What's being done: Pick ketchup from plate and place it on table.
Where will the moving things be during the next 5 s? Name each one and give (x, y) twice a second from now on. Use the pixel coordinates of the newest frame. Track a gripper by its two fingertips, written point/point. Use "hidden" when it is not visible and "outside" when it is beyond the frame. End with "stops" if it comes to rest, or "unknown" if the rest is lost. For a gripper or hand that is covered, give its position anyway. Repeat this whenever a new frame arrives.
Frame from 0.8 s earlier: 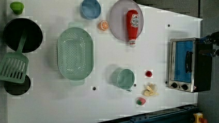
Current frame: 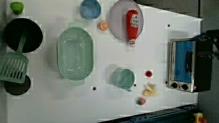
red ketchup bottle: (132, 27) (132, 27) (132, 27) (132, 27) (132, 26) (131, 25) (133, 23) (147, 20) (173, 17) (185, 35) (164, 60)
black robot gripper: (191, 39)/(198, 55) (165, 38)/(175, 48) (144, 34)/(156, 39) (136, 24)/(148, 27) (131, 24)/(142, 27) (126, 26)/(135, 28) (125, 25)/(133, 26) (138, 22)/(145, 24) (162, 20)/(170, 22) (174, 36)/(182, 37) (155, 60)/(162, 62)

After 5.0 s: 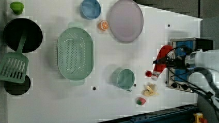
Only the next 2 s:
red ketchup bottle: (163, 61) (143, 64) (142, 63) stops
black robot gripper: (153, 62)/(160, 64) (143, 64)/(151, 69) (168, 61)/(175, 68) (193, 58)/(199, 67) (214, 55)/(218, 66)

